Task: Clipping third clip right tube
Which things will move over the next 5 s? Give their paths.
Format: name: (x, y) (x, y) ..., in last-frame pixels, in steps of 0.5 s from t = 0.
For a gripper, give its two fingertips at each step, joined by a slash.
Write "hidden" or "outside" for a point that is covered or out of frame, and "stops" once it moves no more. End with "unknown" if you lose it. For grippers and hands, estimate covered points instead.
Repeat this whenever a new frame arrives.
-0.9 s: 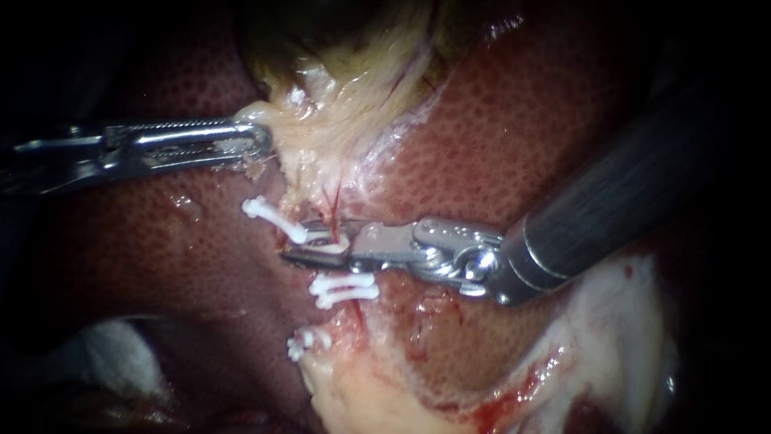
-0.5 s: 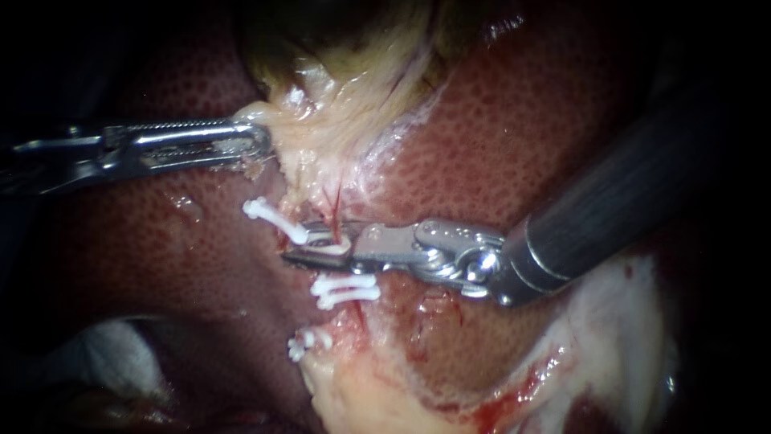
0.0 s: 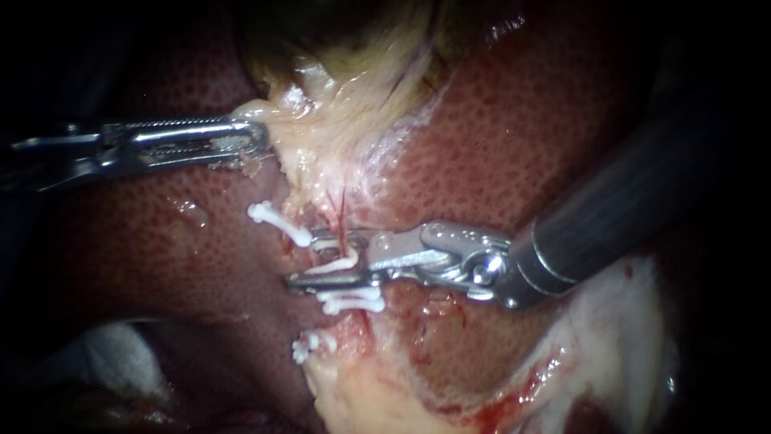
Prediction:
white surgical clip: (330, 262) (338, 262) (346, 262) (339, 279) (345, 273) (359, 259) (370, 257) (382, 258) (367, 267) (354, 277) (346, 271)
white surgical clip: (278, 223) (281, 224) (283, 225) (282, 246) (288, 246) (293, 238) (295, 234) (293, 231) stops
right gripper: (287, 283)/(310, 239) (294, 286)/(311, 239) (301, 289)/(313, 240) (295, 307)/(305, 262) (301, 301)/(311, 261) (319, 284)/(325, 247) (332, 283)/(335, 242) (348, 285)/(350, 243) (331, 295)/(331, 254) (318, 307)/(313, 265) (310, 300)/(305, 261)

